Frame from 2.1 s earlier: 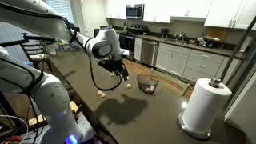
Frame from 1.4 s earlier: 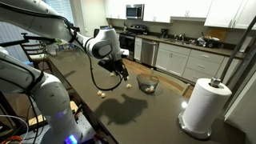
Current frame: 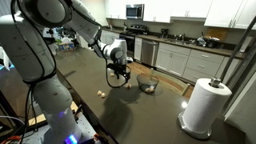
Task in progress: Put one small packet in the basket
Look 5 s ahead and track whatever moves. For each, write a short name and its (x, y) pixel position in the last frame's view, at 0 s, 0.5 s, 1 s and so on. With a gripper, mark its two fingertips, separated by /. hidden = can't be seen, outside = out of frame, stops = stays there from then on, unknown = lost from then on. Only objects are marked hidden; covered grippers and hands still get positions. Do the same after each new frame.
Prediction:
small tan packet: (129, 86) (129, 86) (129, 86) (129, 86) (129, 86) (129, 86) (129, 86) (129, 86) (128, 86) (125, 88) (124, 89)
gripper: (126, 83)/(119, 79) (129, 83)/(122, 80) (133, 84)/(125, 80) (135, 85)/(127, 82) (135, 86)/(127, 82) (132, 87)/(125, 83) (131, 87)/(125, 84) (133, 86)/(126, 83) (132, 87)/(127, 84) stops

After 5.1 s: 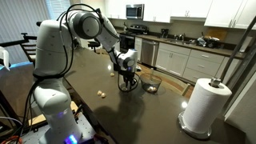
small tan packet: (124, 89) (124, 89) (124, 89) (124, 89) (125, 89) (125, 89) (124, 85) (124, 79) (128, 72) (135, 70) (141, 70)
gripper: (130, 88)/(127, 87) (131, 91)/(124, 87) (130, 91)/(123, 87) (130, 91)/(123, 87) (127, 92)/(122, 89) (126, 92)/(123, 90) (124, 90)/(122, 88) (123, 81)/(121, 80) (128, 74)/(127, 73) (136, 71)/(134, 71) (141, 71)/(140, 70)

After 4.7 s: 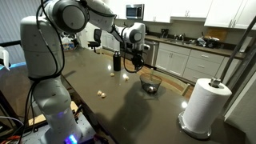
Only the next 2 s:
small tan packet: (137, 70) (142, 70) (146, 71) (148, 79) (151, 88)
gripper: (138, 71)/(136, 70) (143, 72)/(142, 71) (148, 73)/(145, 72) (149, 73)/(144, 71) (145, 74)/(139, 71)

